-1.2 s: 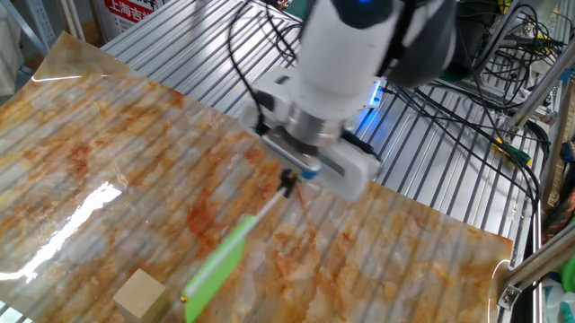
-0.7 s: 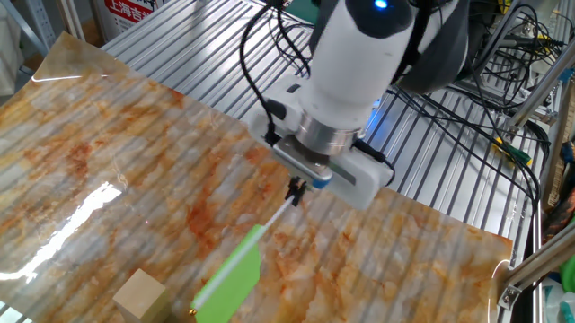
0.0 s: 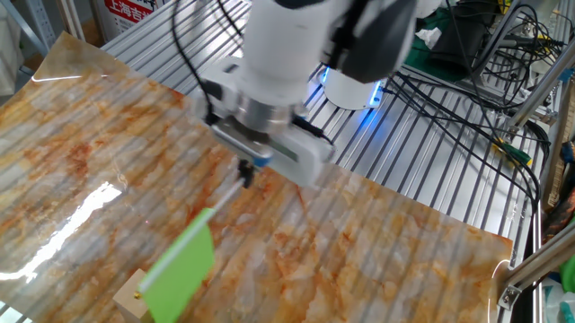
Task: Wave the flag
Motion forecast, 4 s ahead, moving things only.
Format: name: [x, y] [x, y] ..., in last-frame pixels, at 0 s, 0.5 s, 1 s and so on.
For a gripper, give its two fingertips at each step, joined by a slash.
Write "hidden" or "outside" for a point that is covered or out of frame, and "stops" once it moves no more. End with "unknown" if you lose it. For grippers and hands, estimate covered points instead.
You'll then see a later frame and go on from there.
green flag on white stick: [183, 263] [155, 255] [155, 259] [178, 261] [204, 272] [229, 285] [215, 288] [183, 287] [165, 291]
gripper: [242, 182]/[243, 183] [211, 173]/[212, 174] [207, 176]/[208, 176] [236, 187]/[237, 188] [272, 201]/[273, 202] [292, 220]/[293, 221] [266, 216]/[267, 217] [239, 216]/[240, 217] [223, 220]/[224, 220]

